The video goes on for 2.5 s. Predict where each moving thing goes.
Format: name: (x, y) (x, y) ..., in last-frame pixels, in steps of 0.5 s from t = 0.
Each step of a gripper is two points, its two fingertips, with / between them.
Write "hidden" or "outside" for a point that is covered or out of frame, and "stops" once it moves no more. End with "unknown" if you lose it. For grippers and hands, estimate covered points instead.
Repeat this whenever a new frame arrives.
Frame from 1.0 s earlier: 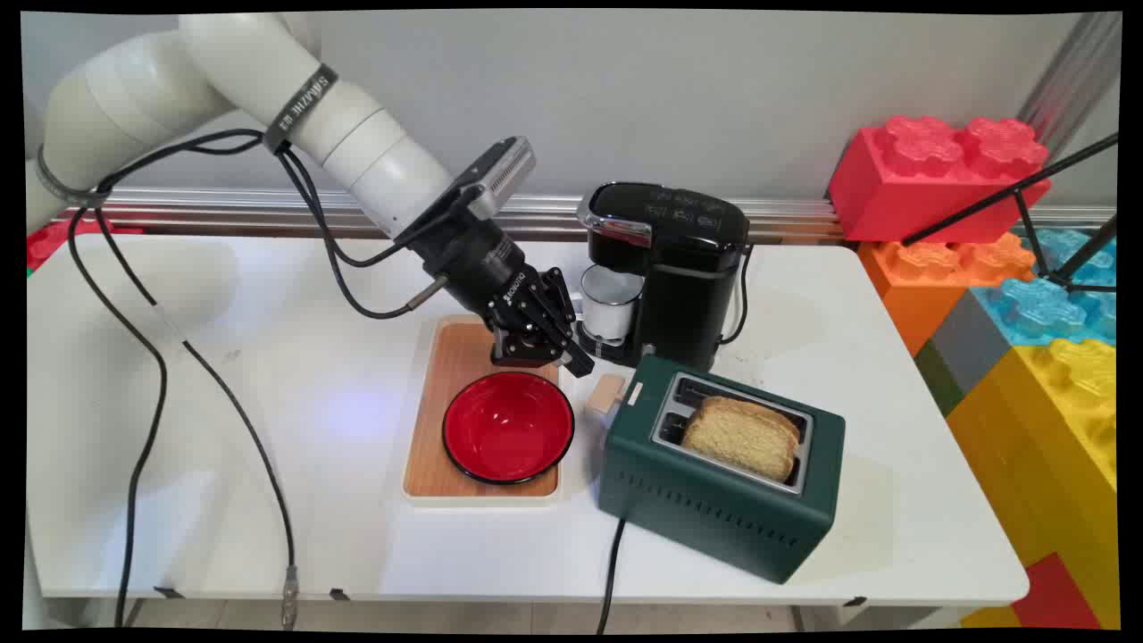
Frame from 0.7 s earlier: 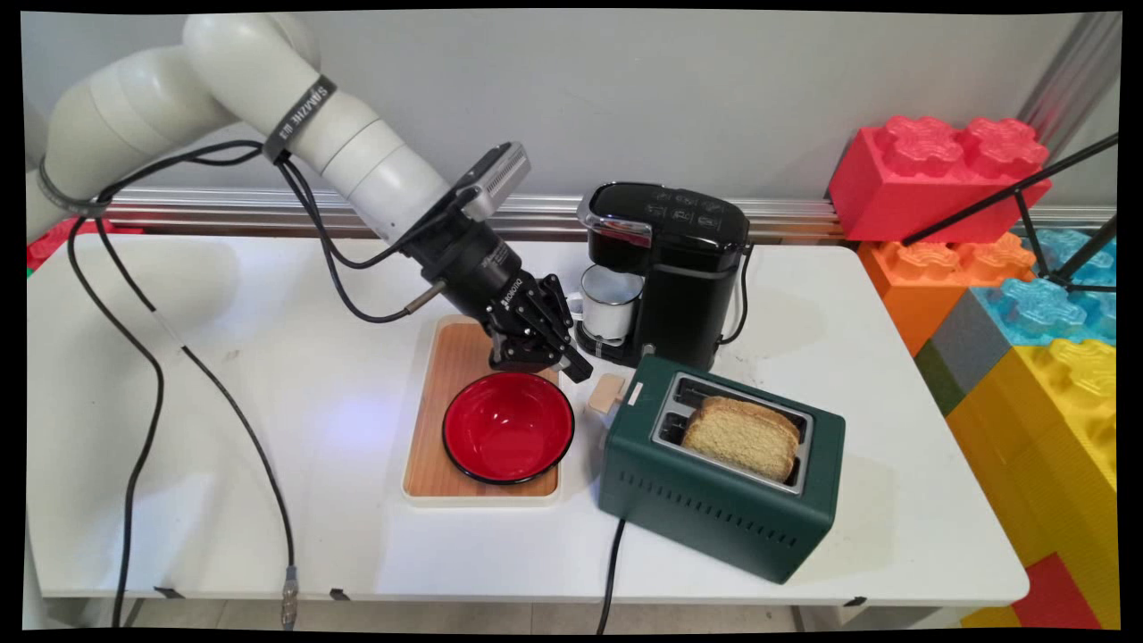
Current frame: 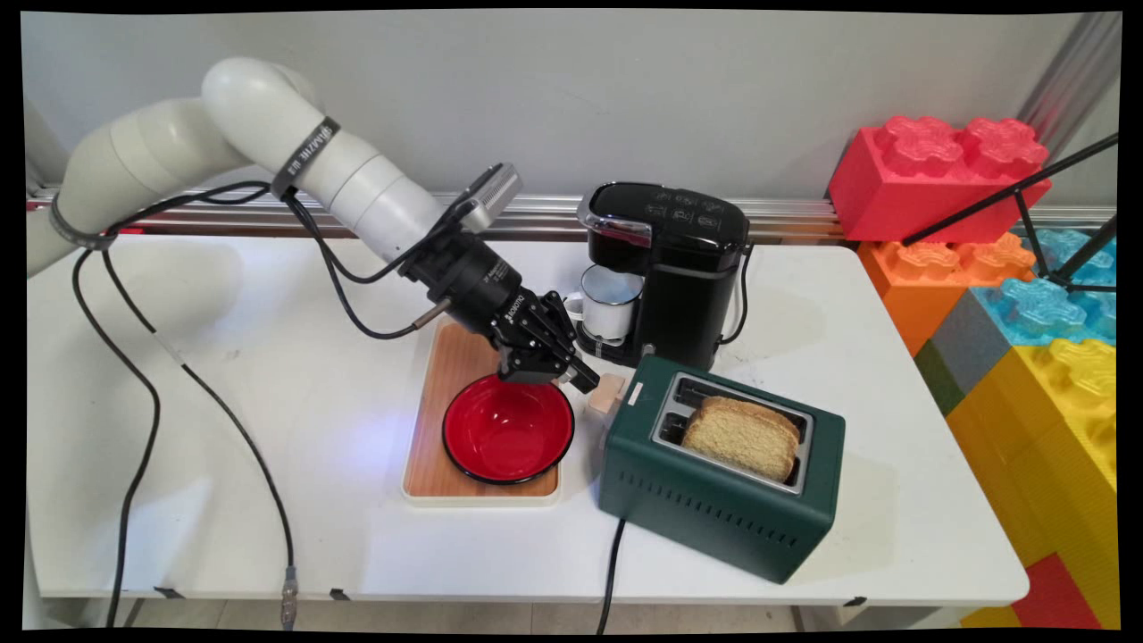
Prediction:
slice of bread: (741, 439) (741, 439) (741, 441) (739, 448) (736, 456) (734, 463)
beige toaster lever: (605, 393) (605, 393) (605, 395) (604, 403) (603, 411) (602, 418)
black robot gripper: (588, 389)/(597, 380) (597, 390)/(606, 381) (605, 393)/(614, 384) (607, 400)/(616, 391) (608, 406)/(617, 397) (609, 413)/(618, 404)

